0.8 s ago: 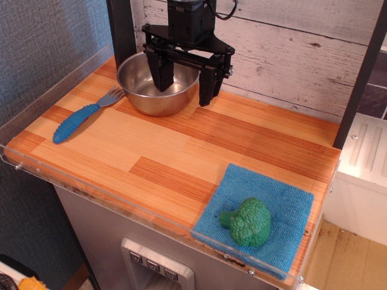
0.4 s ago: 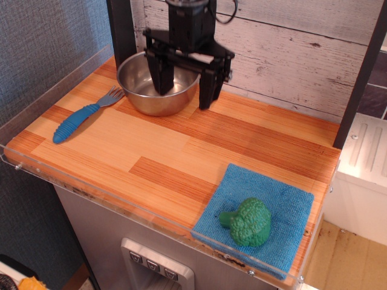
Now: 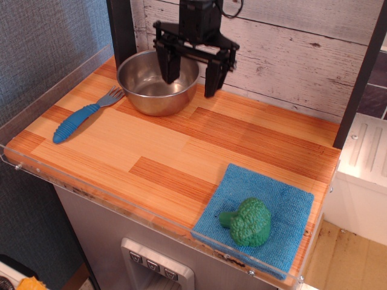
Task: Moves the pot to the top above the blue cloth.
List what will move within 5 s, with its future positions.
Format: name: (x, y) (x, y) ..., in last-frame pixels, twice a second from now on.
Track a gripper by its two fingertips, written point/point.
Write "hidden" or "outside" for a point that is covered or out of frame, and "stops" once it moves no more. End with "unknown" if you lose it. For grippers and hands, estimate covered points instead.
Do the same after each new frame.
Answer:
steel bowl: (158, 83) (158, 83) (158, 83) (153, 85) (146, 88) (164, 72) (226, 90) (267, 116) (267, 122) stops
black gripper: (170, 82)/(210, 95) (173, 87)/(204, 99) (175, 93)/(197, 104) (177, 97)/(191, 104) (176, 99)/(185, 105) (196, 75)/(205, 80) (259, 96)/(268, 101) (298, 126)/(309, 131) (296, 136)/(309, 144) (266, 105)/(293, 115) (221, 51)/(268, 62)

